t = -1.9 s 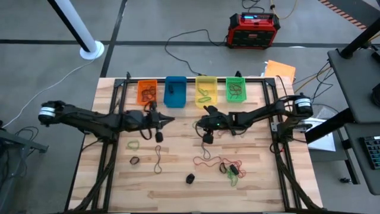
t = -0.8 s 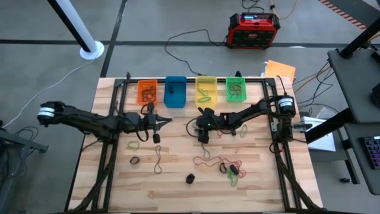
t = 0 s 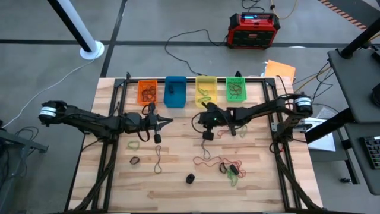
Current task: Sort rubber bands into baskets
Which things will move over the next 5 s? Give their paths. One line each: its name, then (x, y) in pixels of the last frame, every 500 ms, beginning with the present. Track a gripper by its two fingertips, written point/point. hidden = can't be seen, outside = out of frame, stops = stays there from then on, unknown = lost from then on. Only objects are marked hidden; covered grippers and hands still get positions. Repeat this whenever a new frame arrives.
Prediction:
robot's left gripper: (173, 120)/(173, 120) (173, 119)/(173, 119) (173, 119)/(173, 119) (173, 125)/(173, 125) (163, 142)/(163, 142) (156, 152)/(159, 154) (157, 155)/(163, 158) (158, 157)/(161, 158) (160, 155)/(160, 155) (159, 138)/(159, 138) (150, 110)/(150, 110)
robot's right gripper: (198, 122)/(198, 122) (203, 98)/(203, 98) (205, 86)/(206, 85) (203, 93)/(206, 89) (211, 111)/(212, 107) (212, 117)/(213, 111) stops

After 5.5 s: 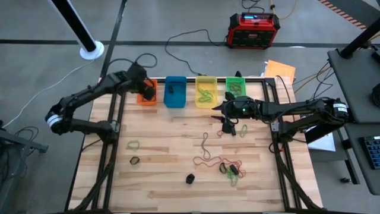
robot's left gripper: (145, 87)/(145, 87) (145, 88)/(145, 88) (142, 89)/(146, 91) (163, 103)/(165, 108) (166, 108)/(168, 113) (166, 107)/(168, 112) (166, 107)/(168, 113) (167, 109)/(169, 114) stops
robot's right gripper: (211, 116)/(212, 110) (213, 118)/(214, 112) (213, 118)/(214, 112) (229, 118)/(233, 114) (235, 122)/(239, 119) (229, 122)/(233, 119) (231, 123)/(233, 121) (230, 120)/(230, 120) (229, 121)/(231, 118) (229, 124)/(232, 119) (228, 124)/(231, 119)

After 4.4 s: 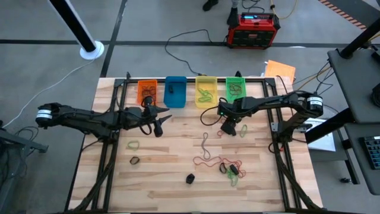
wide black rubber band: hidden hidden hidden hidden hidden (194, 96) (181, 92) (178, 91) (178, 97) (179, 102) (179, 102)
robot's left gripper: (170, 110)/(172, 115) (170, 110)/(172, 115) (170, 110)/(171, 115) (170, 110)/(171, 115) (170, 109)/(172, 114) (172, 114)/(173, 119) (170, 110)/(171, 115) (164, 106)/(166, 111) (162, 104)/(164, 108) (159, 106)/(161, 111) (139, 126)/(143, 129)
robot's right gripper: (229, 123)/(232, 118) (229, 124)/(232, 119) (229, 122)/(230, 121) (228, 117)/(228, 117) (212, 97)/(212, 97) (192, 100)/(192, 100) (177, 93)/(177, 93) (175, 88)/(175, 88) (175, 84)/(177, 81) (180, 91)/(182, 86) (199, 101)/(201, 96)

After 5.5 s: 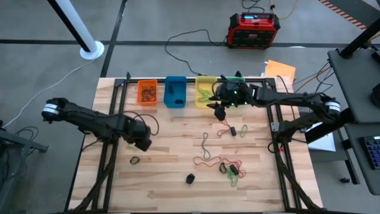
green rubber band: (133, 145) (133, 145) (135, 145) (138, 144) (138, 144) hidden hidden (156, 129) (177, 120) (186, 119) (188, 119)
robot's left gripper: (136, 142)/(140, 144) (137, 144)/(141, 146) (144, 144)/(144, 144) (149, 139)/(149, 139) (140, 142)/(144, 145) (143, 145)/(144, 145) (150, 139)/(150, 139) (166, 133)/(166, 133) (182, 123)/(182, 123) (190, 121)/(190, 121) (190, 122)/(190, 122)
robot's right gripper: (207, 105)/(209, 100) (206, 106)/(208, 101) (206, 106)/(208, 101) (206, 111)/(207, 106) (207, 112)/(208, 108) (206, 112)/(207, 107) (206, 112)/(207, 107) (203, 114)/(204, 109) (197, 122)/(197, 114) (187, 124)/(187, 113) (186, 121)/(186, 117)

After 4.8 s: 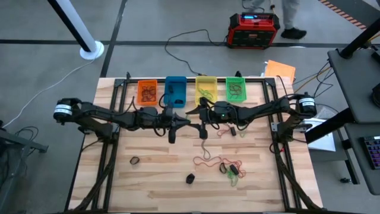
green rubber band: (188, 119) (189, 119) (199, 98) (205, 89) (204, 94) stops
robot's left gripper: (190, 122)/(190, 122) (190, 119)/(190, 122) (186, 115)/(187, 123) (182, 114)/(184, 122) (182, 115)/(184, 123) (182, 115)/(184, 123) (182, 115)/(184, 124) (180, 115)/(182, 124) (173, 103)/(175, 113) (174, 105)/(176, 115) (178, 107)/(180, 117)
robot's right gripper: (186, 123)/(186, 114) (186, 119)/(186, 119) (200, 97)/(200, 97) (207, 81)/(207, 81) (205, 84)/(207, 81) (205, 113)/(207, 109) (225, 130)/(225, 125) (224, 131)/(224, 126) (224, 132)/(224, 127) (224, 134)/(224, 130) (223, 133)/(223, 132)

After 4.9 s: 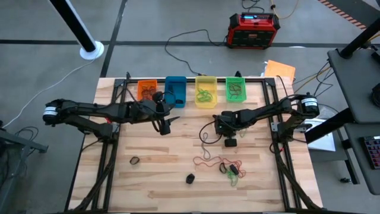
long red rubber band: (224, 127) hidden (205, 115) (233, 87) (234, 88) (235, 90) hidden hidden hidden hidden hidden
robot's left gripper: (177, 106)/(179, 116) (181, 108)/(183, 118) (182, 106)/(185, 116) (183, 108)/(185, 117) (182, 110)/(185, 120) (180, 114)/(183, 123) (169, 138)/(170, 146) (141, 159)/(145, 166) (137, 160)/(140, 168) (132, 156)/(136, 164) (133, 158)/(135, 163)
robot's right gripper: (223, 133)/(223, 132) (216, 128)/(216, 128) (205, 111)/(205, 111) (228, 80)/(228, 80) (234, 81)/(234, 81) (232, 83)/(234, 83) (216, 93)/(219, 90) (213, 95)/(215, 93) stops

